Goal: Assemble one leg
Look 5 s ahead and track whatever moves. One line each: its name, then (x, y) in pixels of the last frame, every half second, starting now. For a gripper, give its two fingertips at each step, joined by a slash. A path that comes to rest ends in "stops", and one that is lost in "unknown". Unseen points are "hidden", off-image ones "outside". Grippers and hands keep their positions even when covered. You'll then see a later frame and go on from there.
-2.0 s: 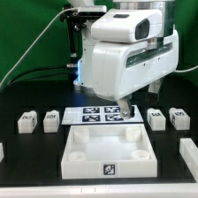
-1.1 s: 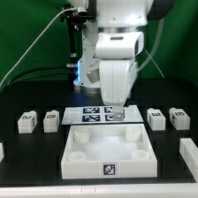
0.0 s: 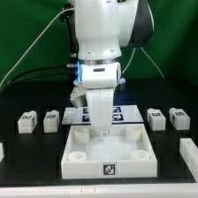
white square tabletop: (109, 151) (105, 153) (111, 154) (132, 160) (146, 165) stops
gripper: (104, 136)/(105, 129) (104, 133)/(104, 132) (104, 133)/(104, 132) (133, 140)/(133, 139) (136, 145)/(136, 143) (136, 147)/(135, 141) (136, 151)/(133, 137) (136, 152)/(133, 137) (157, 121)/(164, 111) (172, 112)/(194, 105) (178, 110)/outside

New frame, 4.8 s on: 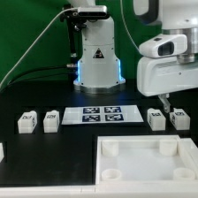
white table leg with tags: (180, 119) (180, 119) (180, 119) (180, 119) (180, 119) (180, 119) (181, 118) (181, 115) (180, 97) (174, 89) (169, 80)
gripper: (176, 111)/outside (172, 109)/outside (173, 106)/outside (172, 110)/outside (171, 117)/(196, 117) (175, 118)/(192, 118) (178, 118)/(189, 118) (177, 118)/(189, 117) (174, 92)/(188, 91) (176, 87)/(191, 85) (159, 71)/(176, 70)

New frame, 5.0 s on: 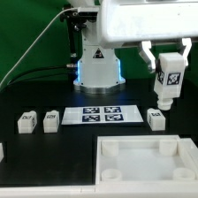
white table leg with tags: (169, 80) (162, 93) (169, 120) (189, 139) (188, 147) (185, 154) (184, 153) stops
gripper: (159, 71)/(176, 70) (152, 84)/(169, 83) (157, 110)/(176, 108) (179, 129)/(196, 126) (177, 138)/(195, 135) (174, 145)/(192, 143) (168, 147)/(196, 142) (163, 148)/outside (164, 149)/outside (170, 144)/outside (165, 149)/outside

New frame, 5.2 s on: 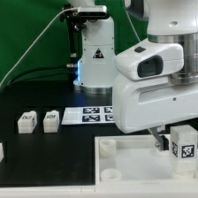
white table leg with tags: (184, 153) (184, 154) (184, 154) (186, 155) (187, 155) stops
gripper: (169, 148)/outside (177, 146)/(196, 143) (173, 144)/(190, 149) (175, 142)/(185, 150) (173, 140)/(189, 153) (165, 144)/outside (172, 143)/outside (179, 141)/outside (180, 140)/(190, 148) (176, 139)/outside (165, 145)/outside

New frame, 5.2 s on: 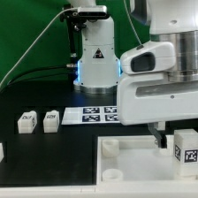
gripper: (168, 147)/outside (178, 146)/outside (177, 143)/(194, 149) (183, 142)/(191, 150) (182, 139)/(195, 153) (174, 142)/outside (165, 148)/outside (167, 149)/outside (174, 148)/(192, 152) (181, 145)/(184, 154) (185, 144)/(182, 154)

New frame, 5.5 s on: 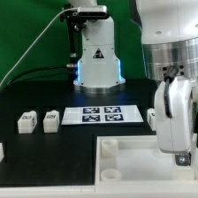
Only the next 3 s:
gripper: (188, 140)/(184, 160) (173, 140)/(194, 157) (168, 146)/outside (174, 148)/outside (179, 146)/(193, 154) (187, 145)/(187, 154) (188, 142)/(184, 157)

